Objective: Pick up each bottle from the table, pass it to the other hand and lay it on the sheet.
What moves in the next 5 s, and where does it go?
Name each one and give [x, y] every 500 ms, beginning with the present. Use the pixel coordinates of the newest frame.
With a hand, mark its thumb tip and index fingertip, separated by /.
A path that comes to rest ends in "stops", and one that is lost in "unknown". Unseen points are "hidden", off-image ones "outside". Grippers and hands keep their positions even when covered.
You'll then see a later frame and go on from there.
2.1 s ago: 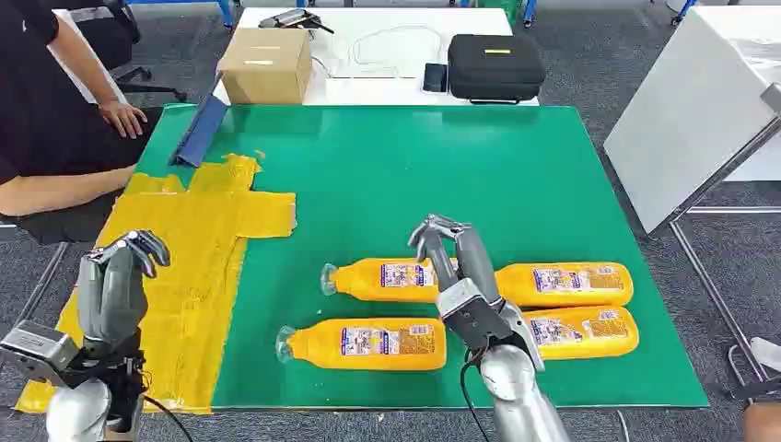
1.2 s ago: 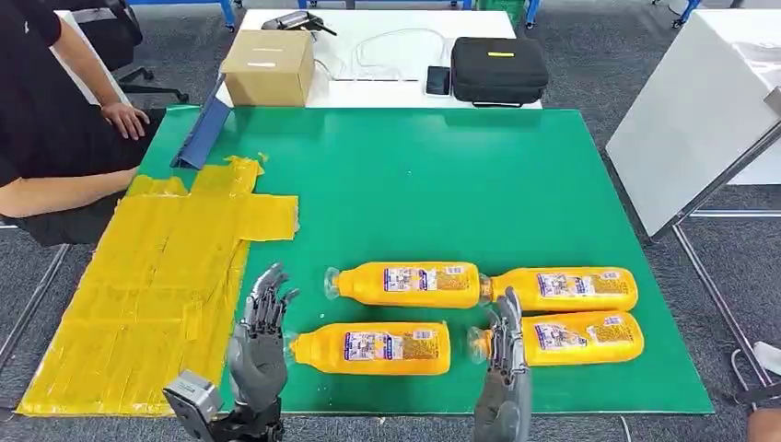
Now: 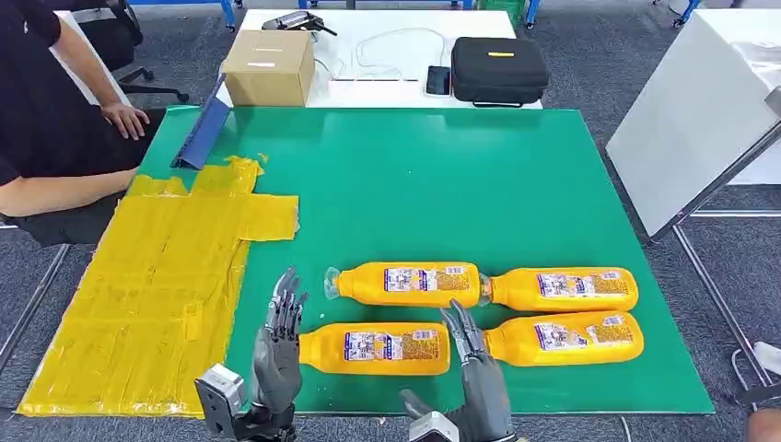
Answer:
orange detergent bottle: [370, 348] [372, 348] [376, 343] [377, 338] [373, 341] [370, 343] [370, 340] [369, 334] [358, 306] [338, 307] [306, 330]
left robot hand: [288, 305]/[306, 294] [295, 306]/[313, 294] [284, 316]/[316, 290] [264, 329]/[314, 286] [255, 326]/[304, 279] [230, 318]/[269, 258] [219, 314]/[253, 259] [210, 314]/[228, 263] [228, 318]/[224, 276] [263, 322]/[234, 264] [272, 328]/[231, 260]
right robot hand: [405, 393]/[442, 309] [411, 407]/[432, 323] [411, 389]/[418, 312] [406, 356]/[402, 288] [393, 367]/[387, 295] [380, 379]/[368, 313] [379, 370]/[354, 319] [380, 364]/[362, 313] [366, 352]/[378, 290] [348, 353]/[359, 290] [323, 375]/[326, 306]

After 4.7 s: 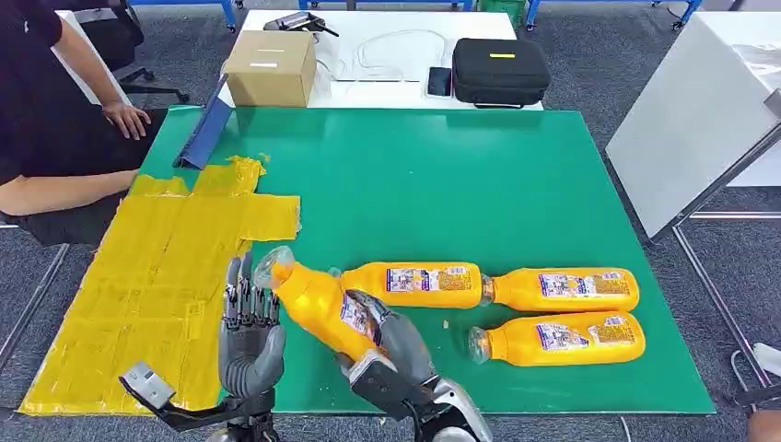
orange detergent bottle: [328, 313] [290, 342] [284, 346] [270, 342] [244, 328] [218, 314] [190, 313] [196, 296] [205, 296] [188, 292] [133, 275]
left robot hand: [277, 327]/[236, 259] [269, 328]/[228, 261] [261, 332]/[229, 289] [257, 328]/[230, 302] [258, 313]/[231, 292] [259, 298]/[232, 283] [251, 325]/[250, 286] [267, 315]/[279, 260] [282, 325]/[290, 263] [283, 328]/[292, 266] [263, 309]/[290, 257]
right robot hand: [340, 358]/[348, 293] [311, 386]/[311, 315] [309, 390]/[304, 319] [311, 397]/[303, 321] [318, 410]/[312, 322] [326, 422]/[320, 322] [337, 416]/[325, 317] [366, 352]/[345, 263] [372, 283]/[359, 216] [378, 255]/[372, 202] [394, 282]/[388, 230]
person's right hand: [145, 171]/[153, 181] [145, 171]/[153, 181] [145, 171]/[153, 181] [145, 171]/[153, 181] [145, 171]/[153, 181] [145, 171]/[153, 181] [145, 171]/[153, 181] [158, 160]/[158, 173] [157, 208]/[143, 230] [135, 246]/[114, 274] [88, 246]/[74, 276]

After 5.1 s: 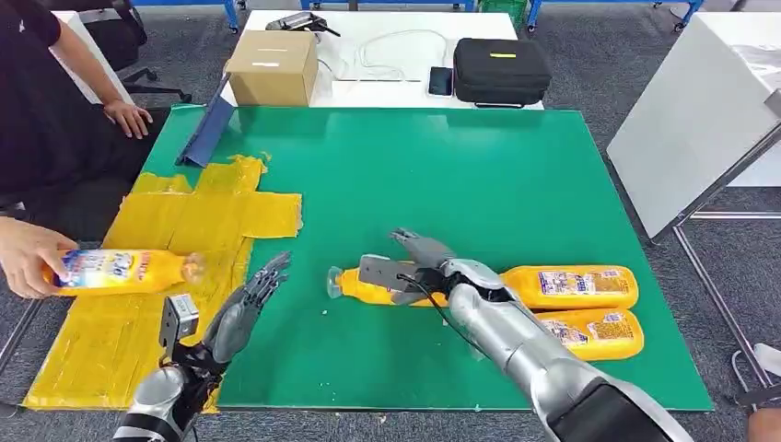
orange detergent bottle: [122, 271] [107, 269] [22, 280] [132, 145] [251, 61] [270, 68] stops
orange detergent bottle: [409, 284] [410, 284] [421, 280] [421, 277] [421, 282] [422, 293] [423, 275] [369, 291] [315, 308] [289, 323] [279, 327]
orange detergent bottle: [563, 288] [565, 288] [575, 288] stops
left robot hand: [259, 305]/[289, 255] [256, 303]/[287, 255] [244, 308]/[277, 261] [234, 314]/[267, 266] [220, 317]/[259, 267] [207, 315]/[257, 260] [193, 317]/[250, 264] [224, 314]/[248, 249] [255, 311]/[245, 234] [268, 324]/[242, 237] [265, 318]/[235, 262]
right robot hand: [397, 287]/[392, 236] [406, 309]/[393, 248] [431, 308]/[416, 249] [431, 301]/[415, 238] [437, 319]/[414, 258] [444, 320]/[419, 267] [444, 311]/[428, 258] [393, 333]/[381, 273] [342, 354]/[334, 288] [320, 367]/[309, 298] [312, 372]/[300, 301]
person's right hand: [78, 245]/[66, 276] [115, 243]/[112, 263] [29, 254]/[12, 293] [123, 130]/[134, 156] [254, 61]/[267, 63] [271, 68]/[288, 68] [134, 78]/[143, 89] [138, 126]/[140, 142] [142, 175]/[137, 195] [145, 165]/[147, 179] [148, 160]/[153, 171]

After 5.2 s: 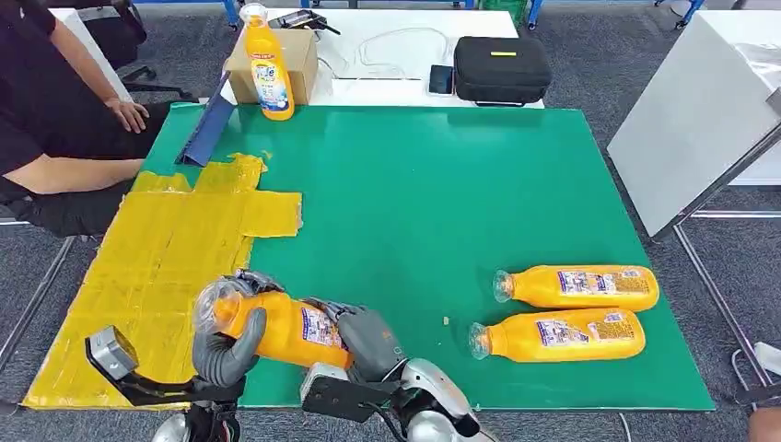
orange detergent bottle: [279, 326] [277, 325] [258, 314] [220, 307] [218, 313] [249, 295] [267, 272] [263, 277] [260, 279] [182, 278] [85, 277]
left robot hand: [260, 311]/[232, 277] [263, 305]/[227, 278] [265, 293]/[226, 271] [266, 297]/[247, 268] [287, 323]/[292, 284] [307, 325]/[318, 284] [298, 309]/[310, 260] [265, 306]/[279, 258] [255, 295]/[271, 242] [242, 300]/[271, 239] [228, 309]/[271, 239]
right robot hand: [312, 372]/[301, 300] [318, 374]/[310, 294] [336, 371]/[339, 279] [380, 364]/[391, 274] [432, 366]/[437, 275] [431, 363]/[437, 271] [415, 361]/[426, 268] [401, 375]/[420, 278] [426, 381]/[448, 289] [506, 386]/[528, 297] [598, 391]/[618, 304]
person's right hand: [149, 160]/[154, 171] [144, 170]/[145, 184] [143, 174]/[142, 189] [144, 167]/[150, 178] [145, 167]/[150, 178] [146, 173]/[148, 185] [142, 163]/[140, 177] [126, 132]/[125, 142] [216, 221]/[208, 243] [173, 246]/[158, 279] [90, 247]/[69, 290]
person's left hand: [148, 115]/[144, 128] [153, 119]/[148, 133] [155, 121]/[150, 135] [152, 120]/[147, 133] [152, 121]/[147, 135] [156, 125]/[152, 139] [160, 128]/[156, 142] [159, 126]/[154, 141] [157, 125]/[152, 139] stops

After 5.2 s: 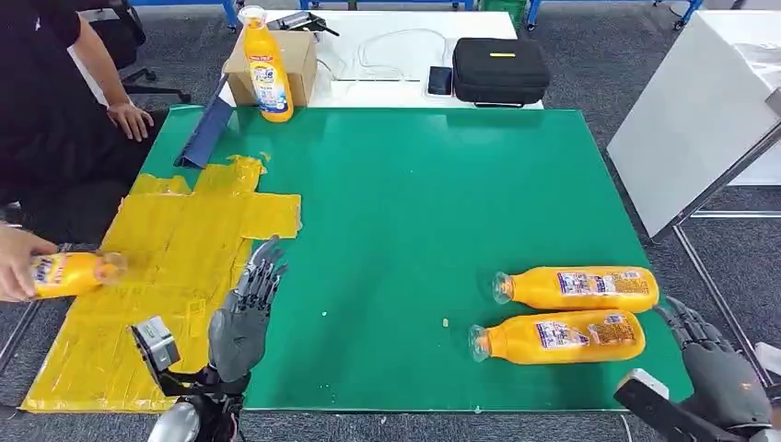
orange detergent bottle: [46, 276] [122, 172] [193, 89] [240, 87] [269, 86] [269, 88] [265, 92] [260, 93] [260, 88] stops
orange detergent bottle: [561, 337] [561, 337] [561, 337] [560, 337] [556, 337] [551, 338] [540, 332] [499, 317] [435, 293] [385, 270] [318, 296]
orange detergent bottle: [580, 289] [580, 289] [580, 289] [580, 289] [573, 285] [562, 275] [555, 268] stops
left robot hand: [222, 313]/[271, 239] [173, 306]/[226, 230] [131, 301]/[189, 222] [122, 298]/[181, 221] [118, 292]/[172, 218] [119, 283]/[168, 216] [126, 285]/[175, 219] [171, 298]/[210, 228] [249, 313]/[253, 232] [287, 321]/[261, 228] [276, 323]/[244, 228]
right robot hand: [635, 393]/[654, 306] [618, 375]/[636, 301] [601, 359]/[617, 296] [584, 354]/[593, 291] [569, 358]/[570, 297] [561, 367]/[554, 312] [554, 363]/[546, 310] [509, 351]/[512, 300] [435, 334]/[452, 281] [386, 315]/[404, 259] [338, 342]/[342, 279]
person's right hand: [57, 248]/[33, 294] [133, 169]/[134, 194] [189, 99]/[212, 108] [172, 70]/[196, 80] [150, 85]/[175, 93] [142, 140]/[158, 145] [149, 153]/[154, 162] [143, 158]/[147, 168] stops

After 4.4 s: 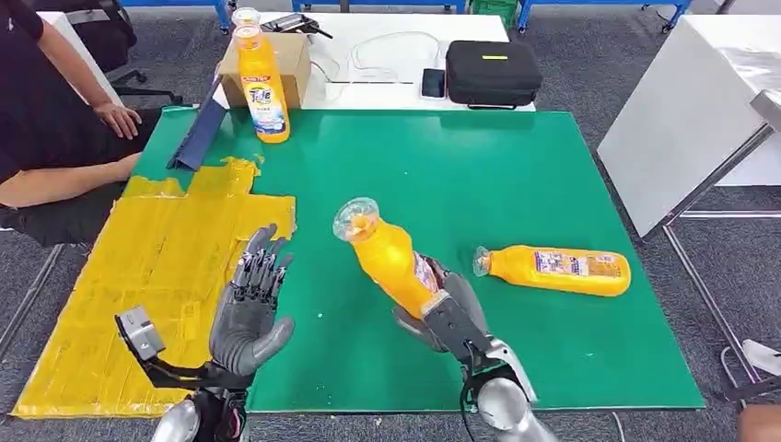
orange detergent bottle: [398, 265] [331, 291] [265, 317] [261, 328] [261, 331] [273, 351] [257, 339] [237, 321] [225, 316] [216, 304] [204, 280]
left robot hand: [289, 321]/[265, 228] [278, 323]/[247, 228] [267, 325]/[229, 227] [253, 327]/[212, 270] [250, 327]/[207, 279] [259, 347]/[214, 298] [274, 330]/[240, 301] [278, 340]/[274, 296] [288, 345]/[297, 297] [284, 324]/[291, 285] [262, 300]/[270, 260]
right robot hand: [395, 310]/[416, 255] [347, 336]/[354, 275] [299, 363]/[293, 295] [299, 374]/[291, 305] [300, 377]/[290, 307] [311, 394]/[304, 325] [356, 396]/[377, 310] [420, 393]/[442, 300] [452, 377]/[459, 286] [450, 359]/[452, 270] [444, 348]/[445, 261]

